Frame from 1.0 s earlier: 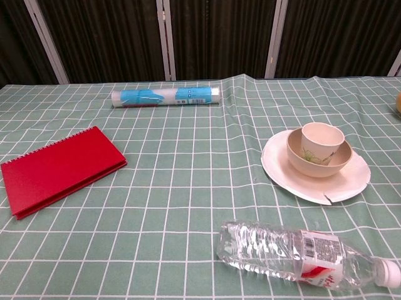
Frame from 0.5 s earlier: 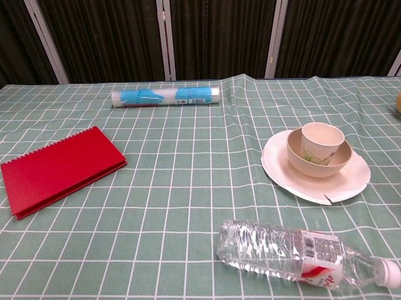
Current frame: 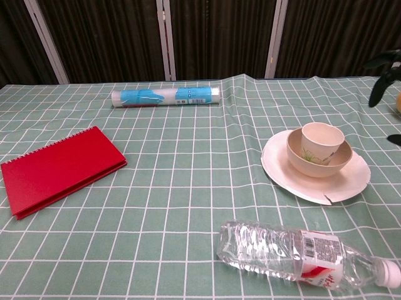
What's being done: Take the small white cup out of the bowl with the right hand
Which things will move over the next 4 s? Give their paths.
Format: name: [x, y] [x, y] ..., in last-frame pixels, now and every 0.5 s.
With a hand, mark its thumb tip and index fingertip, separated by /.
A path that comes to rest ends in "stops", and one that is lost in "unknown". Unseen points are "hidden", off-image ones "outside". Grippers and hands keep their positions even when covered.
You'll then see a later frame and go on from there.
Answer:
small white paper cup: [321, 145] [321, 145] [321, 145] [321, 145] [329, 133] [371, 89] [400, 134] [400, 151] [400, 151]
right robot hand: [387, 138]/[371, 106] [353, 148]/[347, 130] [339, 152]/[334, 137] [333, 151]/[331, 141] [341, 132]/[341, 127] [382, 80]/[383, 73] outside outside outside

